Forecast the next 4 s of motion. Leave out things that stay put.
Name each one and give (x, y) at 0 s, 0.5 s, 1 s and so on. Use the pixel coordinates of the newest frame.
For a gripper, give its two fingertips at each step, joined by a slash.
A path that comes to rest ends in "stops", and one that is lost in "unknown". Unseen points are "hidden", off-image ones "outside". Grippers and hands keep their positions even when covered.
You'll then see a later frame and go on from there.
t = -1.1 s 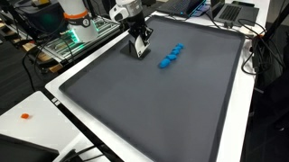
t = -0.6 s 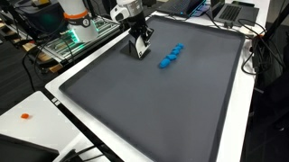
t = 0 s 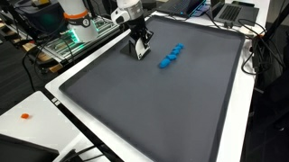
gripper: (145, 47)/(146, 47) (144, 48)/(147, 48) (139, 47)/(151, 48) (137, 43)/(152, 44) (132, 35)/(149, 35) (126, 23)/(146, 22) (132, 19)/(150, 14) (141, 15)/(154, 8) (149, 13)/(158, 5)

